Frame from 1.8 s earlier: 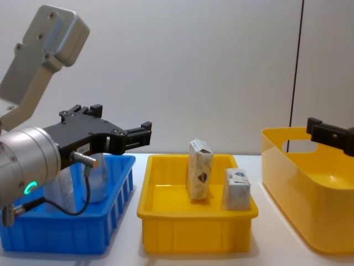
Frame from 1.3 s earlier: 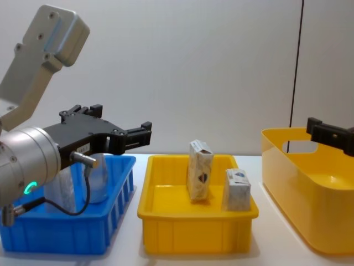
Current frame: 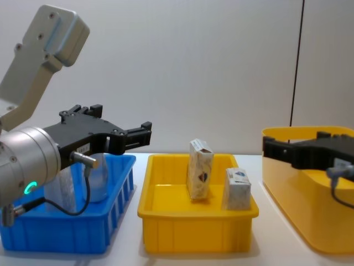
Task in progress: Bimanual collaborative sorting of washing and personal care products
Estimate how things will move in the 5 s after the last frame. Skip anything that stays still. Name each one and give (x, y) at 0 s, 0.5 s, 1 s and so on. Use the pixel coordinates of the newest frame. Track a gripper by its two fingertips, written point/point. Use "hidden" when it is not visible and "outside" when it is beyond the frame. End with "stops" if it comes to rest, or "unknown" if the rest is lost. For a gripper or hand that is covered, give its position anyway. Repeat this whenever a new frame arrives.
small white carton: (236, 198) (236, 198) (236, 198) (236, 198) (234, 198) (233, 198) (229, 198) (223, 182) (247, 156) (278, 129) (310, 102)
right gripper: (267, 145)/(322, 137) (245, 161)/(295, 156) (226, 175)/(271, 172) (215, 181)/(260, 178) (209, 187)/(252, 183) (205, 192)/(246, 187) (210, 193)/(237, 189) (203, 179)/(229, 175) (228, 152)/(254, 148) (261, 123)/(288, 119) (294, 94)/(321, 91)

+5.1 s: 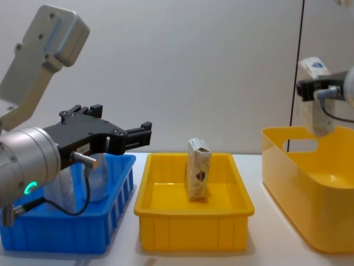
small white carton: (316, 96) (321, 132) (326, 168) hidden hidden hidden hidden hidden hidden hidden hidden
blue and white tube with red print: (59, 177) (59, 177) (59, 177) (59, 177) (59, 177) (59, 177) (59, 177) (59, 177) (59, 177) (56, 177) (51, 174)
left gripper: (98, 110)/(148, 129) (98, 110)/(148, 129) (98, 110)/(148, 129) (83, 107)/(134, 126) (65, 104)/(117, 123) (45, 103)/(98, 122) (34, 118)/(86, 134) (28, 134)/(78, 147) (23, 148)/(71, 159) (28, 153)/(67, 161) (48, 154)/(62, 157)
right gripper: (300, 89)/(327, 85) (299, 107)/(334, 102) (298, 124)/(340, 120) (294, 125)/(337, 120) (288, 122)/(332, 116) (283, 119)/(327, 112) stops

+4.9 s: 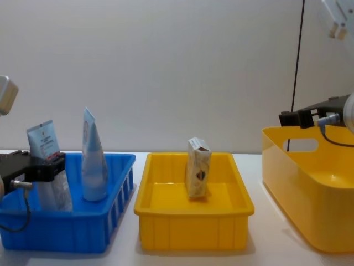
blue and white tube with red print: (50, 176) (52, 167) (64, 126) (90, 93) (131, 69) (173, 59) (192, 55) (211, 51) (219, 49) stops
left gripper: (46, 156)/(61, 160) (54, 147)/(63, 149) (66, 104)/(75, 106) (93, 70)/(102, 72) (135, 45)/(144, 47) (179, 34)/(188, 36) (199, 29)/(207, 31) (218, 23)/(227, 25) (227, 21)/(236, 23) stops
right gripper: (283, 119)/(327, 112) (283, 119)/(327, 112) (283, 119)/(327, 112) (283, 119)/(327, 112) (283, 119)/(327, 112) (279, 119)/(323, 111) (269, 121)/(313, 107) (260, 122)/(303, 104) (243, 121)/(284, 98) (224, 116)/(261, 90) (205, 110)/(240, 85)

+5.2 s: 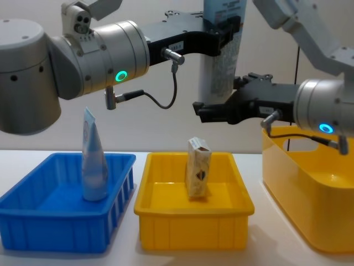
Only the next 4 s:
blue and white tube with red print: (221, 49) (219, 49) (238, 50) (256, 50) (275, 51) (301, 76) (326, 101) (334, 125) (315, 152)
left gripper: (228, 21)/(237, 23) (228, 21)/(237, 23) (221, 17)/(242, 25) (214, 14)/(248, 27) (207, 11)/(254, 29) stops
right gripper: (197, 108)/(232, 83) (189, 101)/(220, 84) (207, 101)/(236, 86) (225, 101)/(252, 88) (243, 101)/(268, 90) (274, 121)/(300, 111) (306, 141)/(333, 133) (319, 153)/(353, 136) (318, 154)/(353, 136)

